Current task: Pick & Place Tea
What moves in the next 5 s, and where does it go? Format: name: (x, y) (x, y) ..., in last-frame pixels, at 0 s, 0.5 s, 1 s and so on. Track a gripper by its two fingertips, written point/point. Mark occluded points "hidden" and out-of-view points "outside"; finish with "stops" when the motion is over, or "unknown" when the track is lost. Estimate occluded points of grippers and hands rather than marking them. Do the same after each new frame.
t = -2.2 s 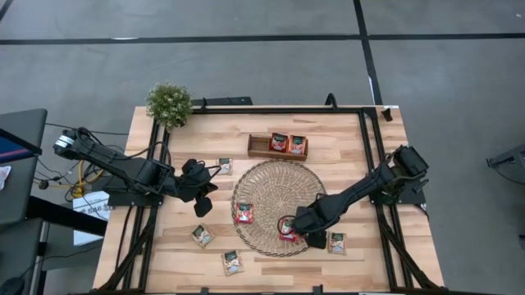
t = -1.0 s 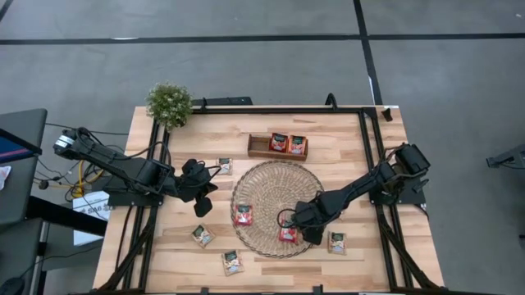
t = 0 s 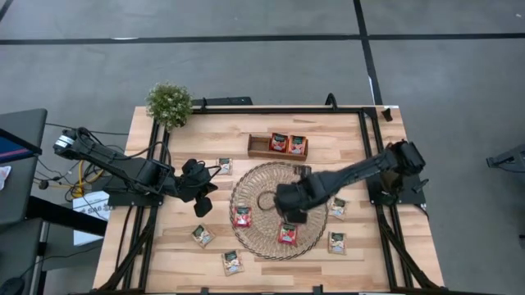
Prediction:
robot's left gripper: (218, 188)/(218, 188) (218, 188)/(218, 188) (220, 186)/(220, 186) (222, 188)/(222, 188) (226, 191)/(226, 191) (226, 191)/(226, 191) (226, 191)/(226, 191) (225, 196)/(225, 196) stops
robot's right gripper: (292, 192)/(292, 192) (282, 147)/(282, 147) (279, 138)/(279, 138) (279, 142)/(279, 142) (279, 142)/(279, 142) (280, 144)/(278, 138) (289, 174)/(288, 165) (289, 220)/(287, 212) (289, 228)/(288, 219) stops

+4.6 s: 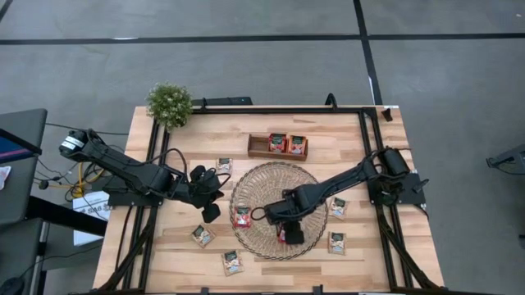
robot's left gripper: (224, 195)/(224, 195) (224, 194)/(224, 194) (224, 193)/(224, 193) (224, 193)/(224, 193) (224, 193)/(224, 193) (225, 192)/(225, 192) (225, 192)/(225, 192) (223, 184)/(223, 184) stops
robot's right gripper: (287, 227)/(286, 219) (291, 227)/(290, 220) (290, 230)/(290, 223) (291, 232)/(290, 225) (291, 228)/(291, 225) (290, 217)/(290, 217) (281, 166)/(281, 165) (276, 134)/(276, 134) stops

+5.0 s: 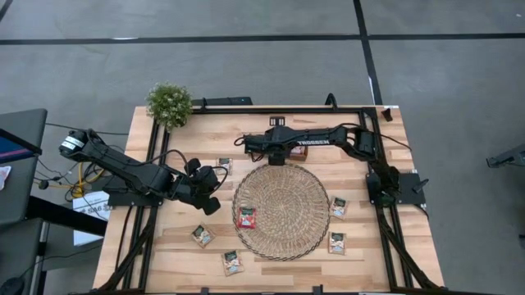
robot's left gripper: (220, 183)/(220, 183) (220, 183)/(220, 183) (220, 183)/(220, 183) (220, 183)/(220, 183) (221, 183)/(221, 183) (225, 185)/(225, 185) (236, 189)/(236, 189) (249, 198)/(249, 198) (253, 205)/(253, 205) (254, 210)/(255, 212) (248, 208)/(251, 214)
robot's right gripper: (277, 135)/(277, 135) (277, 137)/(277, 137) (277, 140)/(277, 138) (279, 143)/(279, 136) (288, 146)/(288, 139) (315, 145)/(316, 140) (326, 168)/(326, 167) (325, 183)/(325, 183) (327, 190)/(327, 190) (327, 194)/(327, 194) (313, 188)/(313, 188)

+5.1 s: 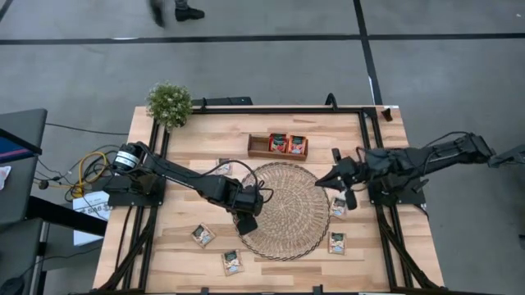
robot's left gripper: (247, 208)/(249, 214) (248, 203)/(250, 210) (249, 204)/(250, 210) (247, 206)/(248, 213) (247, 210)/(248, 215) (247, 212)/(248, 213) (252, 205)/(252, 205) (275, 168)/(275, 168) (276, 164)/(276, 164) stops
robot's right gripper: (314, 185)/(314, 185) (327, 178)/(327, 178) (328, 177)/(328, 177) (328, 178)/(328, 178) (328, 179)/(328, 179) (327, 179)/(327, 179) (327, 179)/(327, 179) (327, 177)/(327, 177) (311, 172)/(310, 165) (289, 166)/(290, 157) (279, 168)/(279, 160)

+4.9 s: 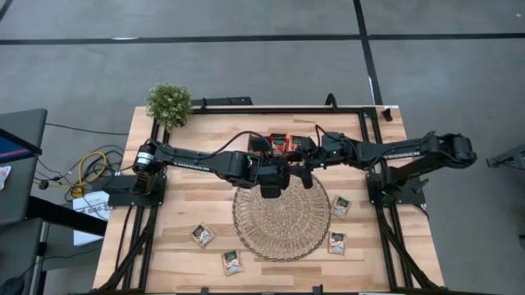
robot's left gripper: (277, 161)/(277, 161) (277, 162)/(277, 162) (277, 162)/(277, 162) (276, 160)/(277, 163) (238, 153)/(240, 159) (220, 157)/(224, 163) stops
robot's right gripper: (280, 169)/(280, 160) (279, 166)/(279, 162) (279, 163)/(279, 163) (279, 161)/(279, 161) (285, 142)/(285, 142) (280, 133)/(280, 133) (276, 132)/(276, 132) (277, 134)/(277, 134) stops

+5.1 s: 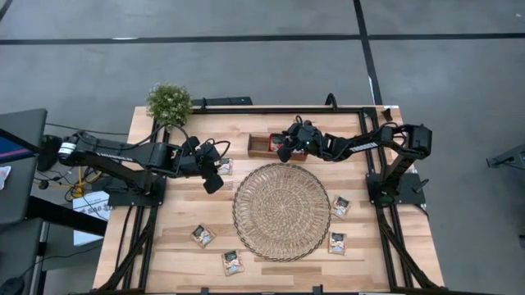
beige tea packet: (224, 166) (224, 166) (224, 166) (224, 166) hidden hidden hidden hidden hidden (249, 137) hidden
robot's left gripper: (217, 159)/(221, 165) (218, 164)/(221, 170) (221, 167)/(224, 173) (223, 159)/(225, 165) (224, 162)/(225, 167) (230, 154)/(231, 159) (225, 155)/(226, 160) (224, 162)/(225, 167) (226, 158)/(226, 158) (255, 128)/(255, 128) (263, 128)/(263, 128)
robot's right gripper: (278, 136)/(281, 133) (280, 135)/(283, 131) (305, 147)/(306, 142) (314, 160)/(315, 154) stops

